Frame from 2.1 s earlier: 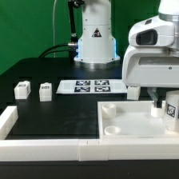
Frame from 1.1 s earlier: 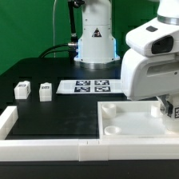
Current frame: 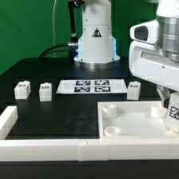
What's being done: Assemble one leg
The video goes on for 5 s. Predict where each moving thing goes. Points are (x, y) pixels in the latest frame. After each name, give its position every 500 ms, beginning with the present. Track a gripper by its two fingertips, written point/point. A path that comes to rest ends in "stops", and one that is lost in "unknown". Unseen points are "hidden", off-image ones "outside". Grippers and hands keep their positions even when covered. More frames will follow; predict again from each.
gripper: (171, 109)/outside (170, 108)/outside (163, 108)/outside (163, 114)/outside (167, 115)/outside (170, 113)/outside (171, 111)/outside (172, 110)/outside (161, 110)/outside (160, 115)/outside (162, 117)/outside

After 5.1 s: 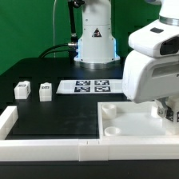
gripper: (166, 116)/outside (167, 115)/outside (169, 112)/outside (171, 111)/outside (163, 109)/outside (163, 115)/outside (168, 118)/outside (173, 115)/outside (171, 114)/outside (170, 113)/outside (160, 112)/outside

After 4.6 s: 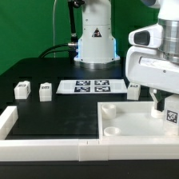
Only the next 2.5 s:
gripper: (169, 113)/outside (159, 114)/outside (160, 120)/outside (167, 118)/outside (167, 116)/outside (163, 113)/outside

